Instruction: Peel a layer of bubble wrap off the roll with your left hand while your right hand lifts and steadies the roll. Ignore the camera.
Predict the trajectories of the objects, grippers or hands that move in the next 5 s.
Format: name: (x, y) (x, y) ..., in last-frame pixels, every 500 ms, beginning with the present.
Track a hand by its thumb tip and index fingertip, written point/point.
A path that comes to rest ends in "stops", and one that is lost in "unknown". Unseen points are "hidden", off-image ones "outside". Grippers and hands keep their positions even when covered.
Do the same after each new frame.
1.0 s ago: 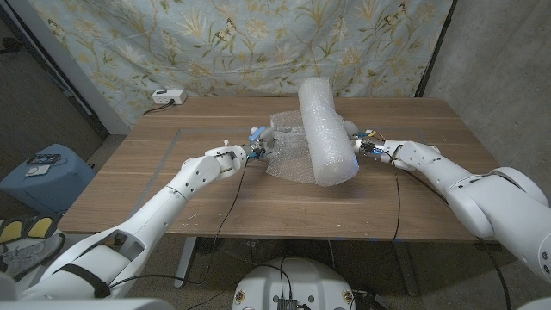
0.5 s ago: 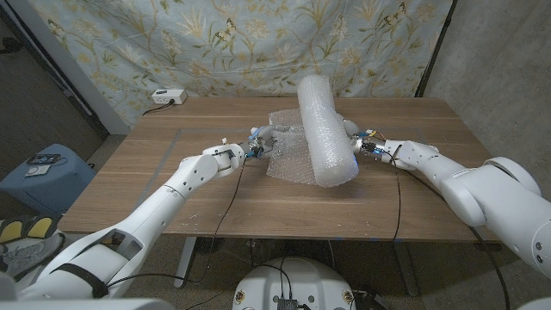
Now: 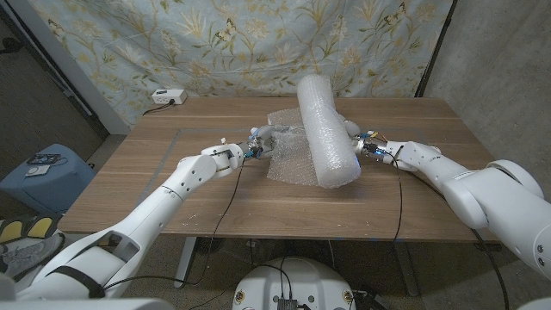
bubble wrap roll: (325, 134) (325, 134) (325, 133) (327, 133) (328, 135) (328, 134) (328, 133) (325, 132) (324, 130) (323, 126) (323, 123)
left robot hand: (288, 129)/(293, 132) (285, 128)/(290, 132) (283, 127)/(288, 132) (283, 127)/(288, 132) (283, 127)/(288, 132) (281, 127)/(285, 131) (278, 127)/(283, 131) (275, 125)/(279, 129) (273, 123)/(277, 128) stops
right robot hand: (337, 115)/(318, 128) (338, 118)/(320, 129) (339, 117)/(321, 129) (341, 120)/(323, 131) (343, 121)/(325, 133) (344, 122)/(326, 133) (345, 123)/(326, 133) (344, 121)/(325, 133) (343, 120)/(325, 132) stops

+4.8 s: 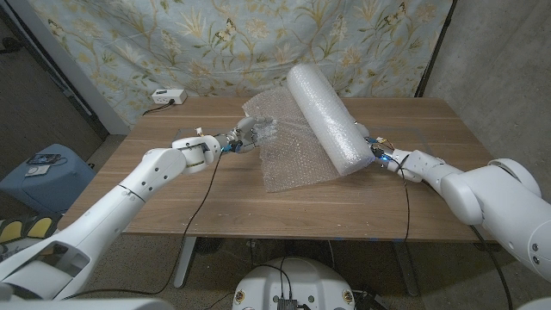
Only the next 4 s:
left robot hand: (272, 120)/(276, 125) (272, 118)/(277, 124) (274, 116)/(277, 122) (273, 114)/(277, 120) (271, 112)/(276, 118) (270, 110)/(275, 116) (267, 109)/(273, 115) (265, 108)/(270, 114) (263, 107)/(269, 113)

